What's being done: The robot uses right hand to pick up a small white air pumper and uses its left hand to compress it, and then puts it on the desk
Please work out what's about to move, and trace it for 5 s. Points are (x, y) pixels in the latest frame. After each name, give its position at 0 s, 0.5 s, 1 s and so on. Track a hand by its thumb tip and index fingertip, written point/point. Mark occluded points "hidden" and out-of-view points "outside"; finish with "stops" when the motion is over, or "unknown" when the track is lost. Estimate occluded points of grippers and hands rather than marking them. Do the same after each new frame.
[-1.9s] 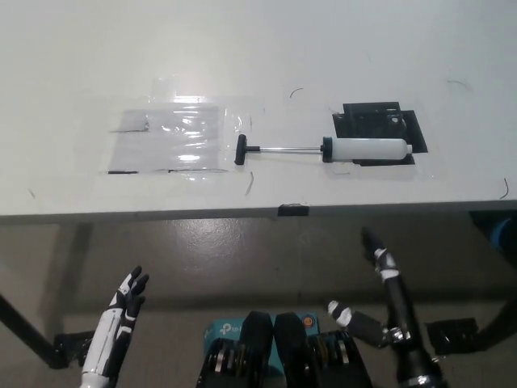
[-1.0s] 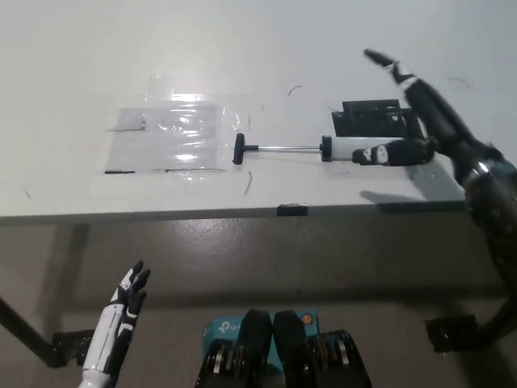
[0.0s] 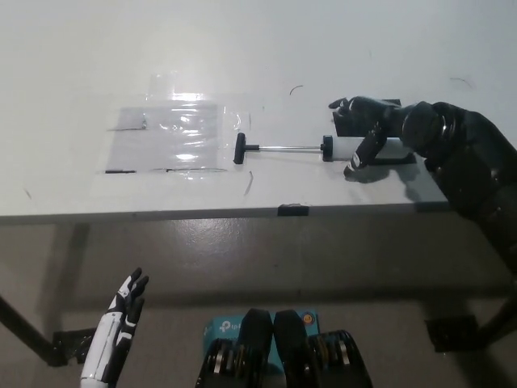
small white air pump with black T-handle: (328, 149) (328, 149) (324, 146) (318, 138) (327, 139) (328, 145) (302, 165) (307, 169) (303, 166) (305, 167) (301, 173)
left robot hand: (140, 300)/(138, 270) (139, 299)/(138, 269) (139, 297)/(137, 267) (139, 291)/(137, 262) (136, 283)/(136, 251) (118, 267)/(123, 224) (89, 211)/(101, 138) (125, 148)/(131, 78) (175, 111)/(173, 63) (195, 112)/(188, 70) (214, 116)/(204, 71)
right robot hand: (346, 173)/(330, 106) (351, 177)/(334, 111) (350, 171)/(336, 118) (344, 156)/(336, 121) (349, 159)/(344, 122) (348, 166)/(340, 126) (326, 183)/(307, 140) (328, 187)/(307, 148) (327, 184)/(296, 133) (328, 184)/(299, 138) (313, 192)/(284, 157)

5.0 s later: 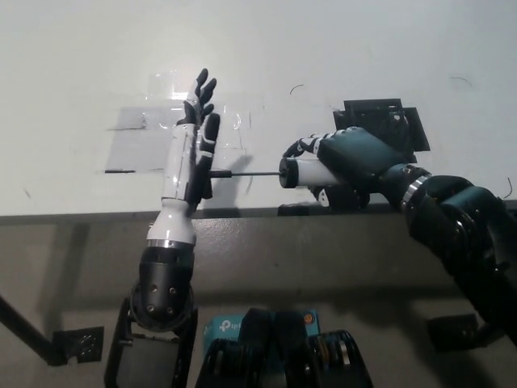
small white air pump with black T-handle: (301, 173) (318, 172) (330, 174) (332, 178) (364, 148) (385, 117) (376, 123) (379, 115) stops
left robot hand: (214, 116)/(204, 71) (273, 131)/(260, 82) (290, 147)/(279, 94) (240, 156)/(231, 102) (169, 199)/(164, 128) (142, 278)/(142, 202) (145, 318)/(147, 246) (132, 316)/(134, 247) (129, 293)/(131, 232) (121, 273)/(124, 217) (116, 263)/(120, 208)
right robot hand: (313, 192)/(284, 157) (306, 194)/(283, 156) (309, 196)/(280, 146) (316, 200)/(288, 165) (354, 174)/(330, 140) (376, 142)/(354, 104) (361, 139)/(338, 84) (362, 150)/(344, 75) (349, 203)/(363, 104) (352, 231)/(397, 120) (345, 252)/(395, 161)

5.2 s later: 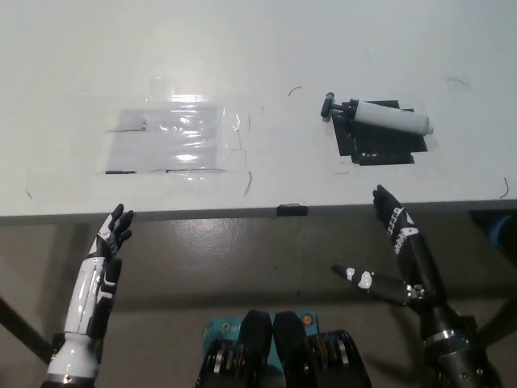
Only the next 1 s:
right robot hand: (334, 268)/(378, 188) (334, 285)/(377, 210) (341, 302)/(376, 221)

